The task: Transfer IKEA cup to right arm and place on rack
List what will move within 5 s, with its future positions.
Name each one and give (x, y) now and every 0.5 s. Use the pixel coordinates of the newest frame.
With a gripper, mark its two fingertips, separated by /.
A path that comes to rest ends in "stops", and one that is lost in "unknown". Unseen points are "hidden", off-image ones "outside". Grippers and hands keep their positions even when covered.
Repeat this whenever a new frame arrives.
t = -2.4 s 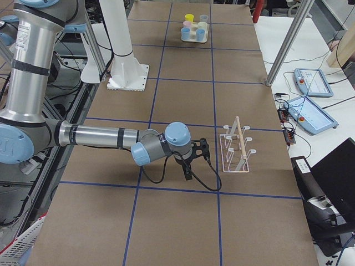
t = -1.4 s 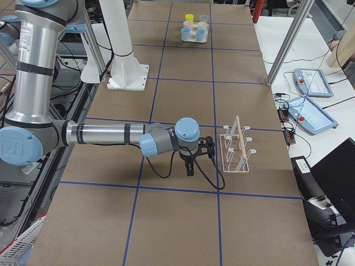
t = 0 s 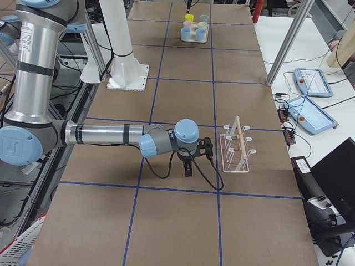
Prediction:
yellow cup: (189, 19) (190, 19) (190, 19) (193, 15) (198, 11) (203, 12) (207, 16) (206, 34) (203, 33) (200, 32) (198, 31)
robot's left gripper: (189, 10)/(188, 14) (191, 13)/(190, 17) (191, 17)/(191, 18) (192, 16)/(192, 16) (198, 6)/(198, 6) (204, 6)/(204, 6) (206, 16)/(206, 16) (204, 31)/(204, 31) (201, 38)/(201, 38) (199, 36)/(199, 36) (195, 34)/(195, 34)
robot's right gripper: (185, 154)/(188, 172) (185, 154)/(187, 172) (184, 153)/(187, 170) (185, 150)/(188, 167) (188, 139)/(191, 156) (198, 120)/(199, 136) (205, 93)/(206, 108) (206, 69)/(204, 84) (202, 53)/(199, 69) (199, 38)/(196, 54) (196, 32)/(192, 47)

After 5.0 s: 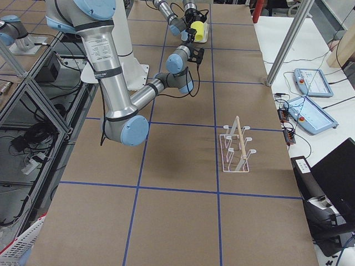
yellow cup: (197, 30) (195, 31) (192, 31) (191, 32) (192, 33) (197, 48) (206, 76) (214, 100) (218, 112) (221, 123) (223, 124)
robot's left gripper: (194, 34)/(195, 34) (189, 35)/(189, 35) (187, 35)/(187, 34) (185, 37)/(188, 32) (182, 36)/(190, 23) (192, 32)/(199, 20) (201, 26)/(207, 15) (204, 30)/(210, 22) stops
robot's right gripper: (195, 32)/(192, 47) (193, 28)/(190, 43) (192, 26)/(189, 41) (192, 28)/(189, 38) (191, 28)/(189, 38) (196, 38)/(195, 49) (209, 65)/(208, 76) (216, 97)/(217, 110) (217, 112)/(219, 124) (219, 117)/(220, 129) (220, 121)/(222, 133)

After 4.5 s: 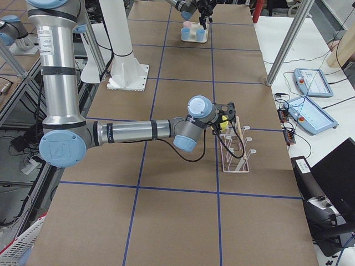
yellow cup: (221, 123) (223, 124) (224, 125) (224, 127) (224, 128) (227, 131) stops
robot's left gripper: (206, 29)/(211, 22) (206, 29)/(211, 22) (206, 29)/(211, 22) (206, 29)/(211, 22) (206, 29)/(211, 22) (206, 29)/(211, 23) (206, 29)/(211, 22) (206, 23)/(209, 19) (208, 15)/(208, 15) (208, 7)/(207, 10) (205, 9)/(204, 13)
robot's right gripper: (219, 116)/(220, 128) (220, 121)/(222, 133) (222, 120)/(224, 131) (223, 120)/(226, 131) (222, 121)/(225, 132) (223, 120)/(226, 135) (222, 118)/(225, 134) (219, 116)/(223, 131) (218, 115)/(221, 131) stops

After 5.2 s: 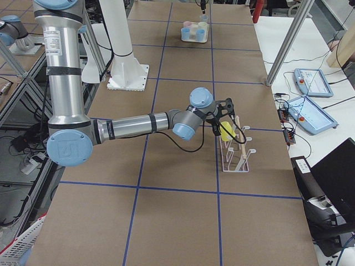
grey cup: (204, 20) (203, 20) (203, 20) (203, 20) (204, 16) (206, 9) (206, 12) (203, 28) (196, 33) (189, 34) (182, 35)
robot's left gripper: (205, 9)/(204, 14) (204, 12)/(203, 17) (203, 16)/(203, 18) (202, 18)/(202, 18) (205, 10)/(205, 10) (206, 3)/(206, 3) (207, 9)/(207, 9) (200, 31)/(200, 31) (190, 37)/(191, 37) (184, 38)/(184, 37) (180, 39)/(180, 38)
robot's right gripper: (216, 116)/(219, 132) (210, 117)/(213, 133) (208, 117)/(210, 133) (207, 117)/(210, 132) (208, 114)/(211, 130) (210, 101)/(211, 117) (209, 87)/(208, 104) (206, 73)/(206, 90) (204, 60)/(203, 77) (198, 50)/(196, 66) (194, 39)/(192, 56)

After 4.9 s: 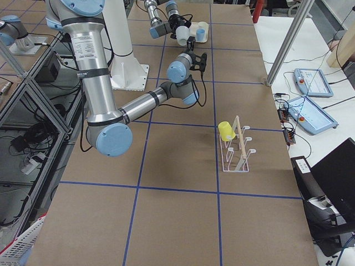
grey cup: (183, 35) (182, 35) (181, 35) (181, 35) (180, 36) (179, 36) (179, 36) (179, 35) (191, 48) (204, 74) (214, 101)
robot's left gripper: (180, 38)/(180, 38) (179, 39)/(180, 38) (179, 39)/(179, 38) (178, 39)/(178, 39) (176, 40)/(177, 39) (176, 40)/(176, 39) (176, 40)/(176, 39) (175, 42)/(180, 34) (188, 41)/(195, 30) (205, 39)/(210, 32) (217, 25)/(221, 22)
robot's right gripper: (194, 41)/(192, 57) (189, 37)/(187, 52) (185, 35)/(183, 50) (184, 34)/(182, 49) (182, 33)/(181, 48) (182, 32)/(180, 46) (182, 32)/(180, 44) (182, 32)/(180, 43) (190, 38)/(189, 49) (206, 66)/(206, 78) (218, 94)/(220, 107)

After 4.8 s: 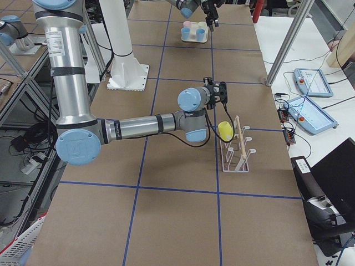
grey cup: (211, 91) (216, 112) (221, 134) (224, 144) (225, 141) (226, 138) (226, 136) (227, 138) (228, 139) (226, 142) (225, 142)
robot's left gripper: (212, 33)/(216, 28) (220, 20)/(224, 19) (221, 15)/(223, 16) (219, 13)/(221, 14) (219, 11)/(220, 14) stops
robot's right gripper: (213, 82)/(214, 95) (222, 107)/(224, 120) (224, 129)/(228, 142) (225, 136)/(230, 149) (227, 130)/(232, 142) (228, 128)/(234, 140) (228, 127)/(233, 138) (231, 127)/(236, 138) (230, 130)/(235, 141) (229, 130)/(234, 142) (230, 126)/(238, 140)

